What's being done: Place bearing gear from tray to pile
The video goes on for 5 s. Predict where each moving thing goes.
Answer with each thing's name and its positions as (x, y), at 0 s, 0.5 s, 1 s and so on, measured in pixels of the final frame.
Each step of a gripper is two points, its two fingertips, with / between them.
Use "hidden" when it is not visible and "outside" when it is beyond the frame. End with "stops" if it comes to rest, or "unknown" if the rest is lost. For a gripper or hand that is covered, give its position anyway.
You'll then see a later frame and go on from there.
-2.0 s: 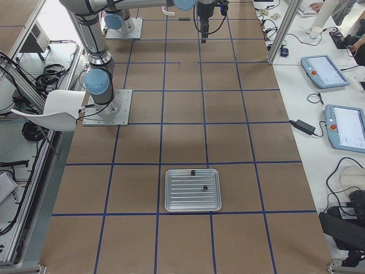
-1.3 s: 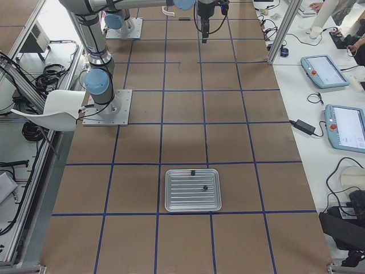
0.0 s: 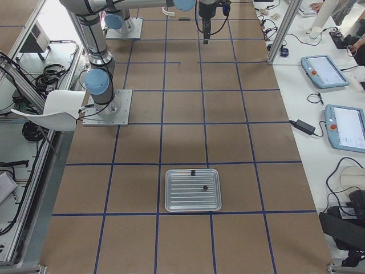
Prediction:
robot's right gripper: (204, 32)/(205, 43) (205, 35)/(207, 46) (206, 37)/(208, 48) (210, 50)/(214, 62) (207, 90)/(214, 106) (206, 142)/(214, 161) (205, 165)/(212, 184) (202, 178)/(208, 196) (203, 180)/(205, 198) (205, 183)/(207, 201) (207, 182)/(209, 198)

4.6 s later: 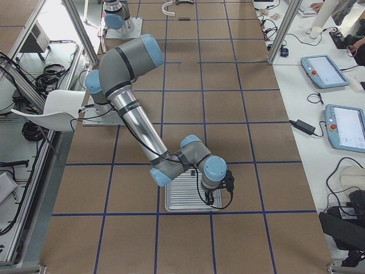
small round black bearing gear: hidden hidden hidden hidden (219, 162) (220, 134) (219, 89) (215, 56) (209, 53) (202, 60) (202, 60)
robot's right gripper: (206, 183)/(208, 200) (207, 182)/(209, 198) (207, 183)/(208, 196) (206, 186)/(207, 191) (209, 176)/(210, 181) (220, 124)/(220, 129) (219, 70)/(219, 74) (217, 46)/(216, 49) (205, 53)/(204, 56) (204, 54)/(202, 59) (209, 51)/(208, 61)

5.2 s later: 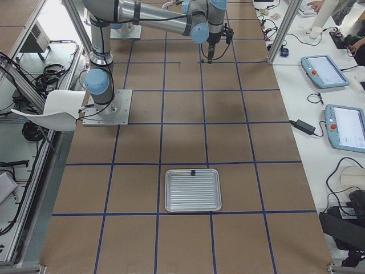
small round black bearing gear: (202, 60) hidden hidden hidden hidden (202, 60) (202, 60) (203, 49) (203, 35) (204, 22) hidden
small cylindrical black bearing gear: (193, 172) (193, 172) (193, 172) (193, 172) (193, 172) (193, 172) (193, 172) (195, 169) (197, 165) (199, 159) (204, 105)
robot's left gripper: outside/(196, 2) (202, 16)/(202, 22) (202, 35)/(202, 42) (202, 45)/(203, 54) (202, 51)/(203, 59) (202, 53)/(203, 61) (202, 57)/(203, 60) (205, 56)/(205, 58) (207, 39)/(207, 41) (203, 16)/(202, 18) (193, 4)/(192, 6)
robot's right gripper: (212, 57)/(211, 68) (209, 96)/(215, 110) (197, 141)/(209, 154) (192, 163)/(209, 168) (192, 171)/(209, 174) (190, 173)/(206, 176) (188, 173)/(204, 176) (192, 175)/(201, 177) (195, 176)/(199, 177) (198, 155)/(203, 157) (202, 105)/(206, 107)

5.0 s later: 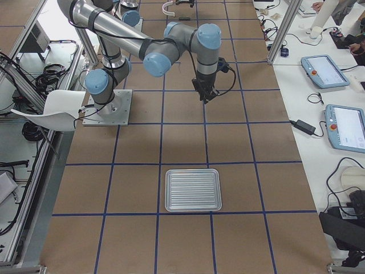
small cylindrical black bearing gear: (204, 102) (204, 76) (202, 59) (200, 59) stops
robot's left gripper: (192, 4)/(191, 5) (184, 7)/(183, 8) (184, 4)/(183, 7) outside/(190, 3) (200, 1)/(195, 7) (207, 5)/(202, 12) (209, 19)/(207, 27) (206, 43)/(206, 50) (204, 49)/(203, 58) (202, 52)/(202, 60) (200, 55)/(200, 61)
robot's right gripper: (202, 102)/(206, 104) (202, 65)/(204, 68) (199, 51)/(200, 54) (198, 54)/(198, 56) (197, 55)/(198, 59) (203, 45)/(207, 55) (204, 43)/(207, 54) (202, 41)/(204, 52) (199, 38)/(199, 50) (201, 35)/(200, 47) (202, 35)/(201, 47)

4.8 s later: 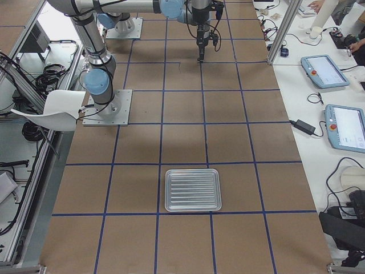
robot's left gripper: (201, 54)/(201, 61) (200, 55)/(200, 61) (200, 57)/(199, 60) (200, 53)/(200, 56) (200, 30)/(200, 32) (196, 6)/(195, 8) (188, 6)/(187, 8) (184, 9)/(184, 11) (184, 10)/(183, 12) (183, 10)/(183, 12) (185, 6)/(183, 10)

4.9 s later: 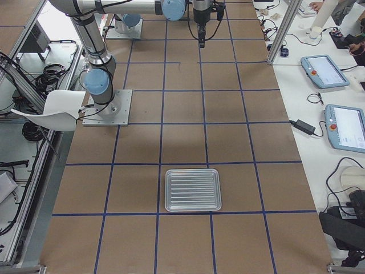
robot's left gripper: (184, 8)/(183, 12) outside/(191, 6) outside/(200, 1) outside outside outside outside outside outside stops

